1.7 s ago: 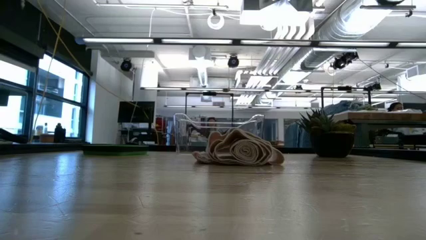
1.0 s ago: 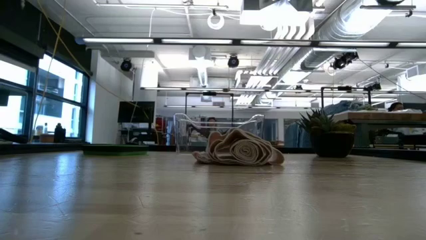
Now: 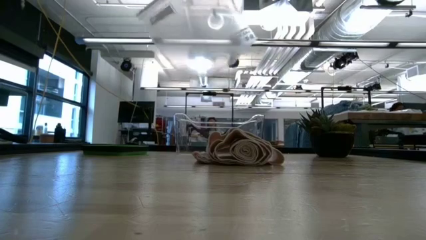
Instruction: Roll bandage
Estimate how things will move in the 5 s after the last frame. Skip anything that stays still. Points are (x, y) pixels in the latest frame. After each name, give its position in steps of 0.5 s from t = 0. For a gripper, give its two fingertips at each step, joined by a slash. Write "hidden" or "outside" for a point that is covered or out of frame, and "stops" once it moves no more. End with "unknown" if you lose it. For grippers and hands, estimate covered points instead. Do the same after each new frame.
clear plastic zipper bag: (198, 28) (203, 37) (205, 39) (203, 37) (201, 34) (198, 32) (192, 38) (196, 33) (200, 33) (204, 32) (208, 31)

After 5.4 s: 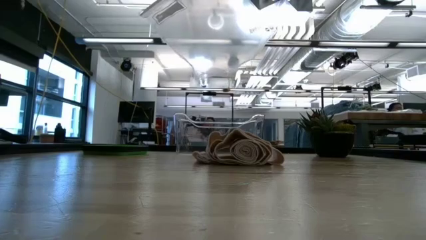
clear plastic zipper bag: (208, 30) (207, 30) (204, 31) (200, 31) (205, 29) (115, 59) (84, 129) (89, 158) (90, 163) stops
robot's left gripper: outside outside outside outside outside outside (147, 85)/(147, 81) (181, 100)/(179, 81) (112, 70)/(110, 59) (107, 95)/(107, 95) (106, 36)/(106, 36)
robot's right gripper: outside outside outside outside outside (272, 9)/(272, 9) (300, 18)/(300, 18) (297, 5)/(297, 5) (260, 13)/(260, 13) (214, 82)/(214, 82) (146, 146)/(146, 146)

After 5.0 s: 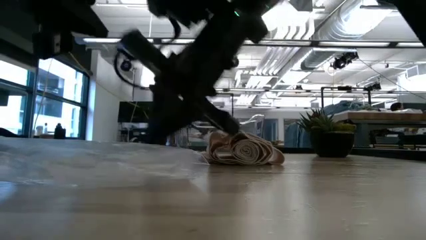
clear plastic zipper bag: (90, 163) (106, 175) (177, 187) (210, 193) (210, 193) (210, 193) (212, 178) (213, 177) (213, 177) (212, 177) (183, 180)
robot's left gripper: (106, 36)/(106, 36) (100, 26)/(100, 26) (103, 44)/(103, 44) (174, 66)/(174, 66) (224, 116)/(224, 116) (206, 165)/(206, 165) (210, 172)/(210, 172) (211, 172)/(211, 172) stops
robot's right gripper: (146, 146)/(146, 146) (200, 178)/(200, 178) (275, 181)/(275, 181) (267, 65)/(267, 65) (287, 114)/(287, 114) (261, 156)/(261, 156) (272, 162)/(272, 162) (270, 165)/(270, 165) (270, 165)/(270, 165) (268, 164)/(268, 164) (265, 176)/(265, 176)

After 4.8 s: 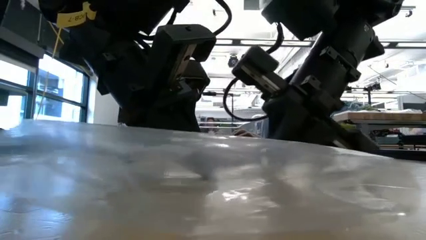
clear plastic zipper bag: (196, 177) (163, 185) (170, 192) (164, 188) (194, 187) (226, 182) (239, 179) (244, 179) (249, 179) (239, 179) (224, 186)
robot's left gripper: (212, 171)/(212, 171) (213, 172)/(213, 172) (239, 164)/(239, 164) (155, 167)/(155, 167) (171, 183)/(171, 183) (184, 180)/(184, 180) (184, 181)/(184, 181) (184, 181)/(184, 181) (183, 181)/(183, 181) (182, 182)/(182, 182) (172, 162)/(172, 161)
robot's right gripper: (266, 176)/(266, 176) (261, 149)/(261, 149) (293, 145)/(293, 145) (297, 142)/(297, 142) (280, 166)/(280, 166) (281, 168)/(281, 168) (273, 168)/(273, 168) (269, 167)/(269, 167) (264, 164)/(264, 164) (263, 173)/(263, 173) (270, 176)/(270, 176)

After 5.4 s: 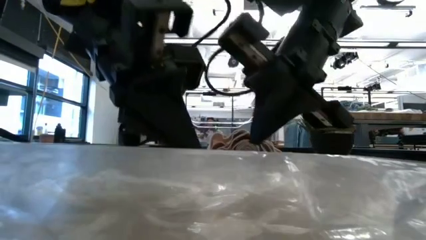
clear plastic zipper bag: (213, 197) (213, 197) (206, 187) (206, 187) (204, 186) (203, 185) (203, 184) (204, 182) (207, 181) (211, 177) (210, 176)
robot's left gripper: (193, 154)/(194, 153) (178, 156)/(178, 156) (171, 183)/(171, 183) (178, 185)/(178, 185) (152, 197)/(152, 197) (168, 191)/(168, 191) (172, 189)/(172, 189) (180, 185)/(180, 185) (180, 185)/(180, 185) (181, 184)/(181, 184) (172, 187)/(172, 187)
robot's right gripper: (256, 144)/(256, 144) (265, 162)/(265, 162) (252, 165)/(252, 165) (256, 155)/(256, 155) (268, 159)/(268, 159) (267, 165)/(267, 165) (269, 165)/(269, 165) (268, 170)/(268, 170) (273, 168)/(273, 168) (269, 174)/(269, 174) (271, 177)/(271, 177)

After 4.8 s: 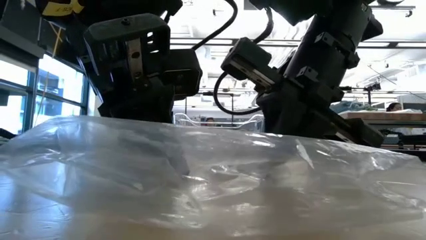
clear plastic zipper bag: (213, 175) (199, 180) (201, 190) (207, 195) (210, 195) (210, 195) (205, 193) (181, 189) (146, 181) stops
robot's left gripper: (181, 184)/(181, 184) (174, 179)/(174, 176) (184, 168)/(187, 156) (214, 148)/(221, 137) (236, 157)/(245, 144) (243, 165)/(252, 154) (241, 168)/(239, 169) (167, 166)/(158, 164) (190, 128)/(189, 116) (203, 158)/(206, 151) (186, 148)/(186, 146)
robot's right gripper: (265, 175)/(265, 175) (273, 178)/(273, 178) (274, 179)/(274, 179) (275, 190)/(275, 190) (269, 188)/(269, 188) (273, 190)/(273, 190) (273, 189)/(274, 189) (252, 180)/(252, 180) (230, 170)/(230, 170) (228, 167)/(228, 167) (226, 157)/(226, 157)

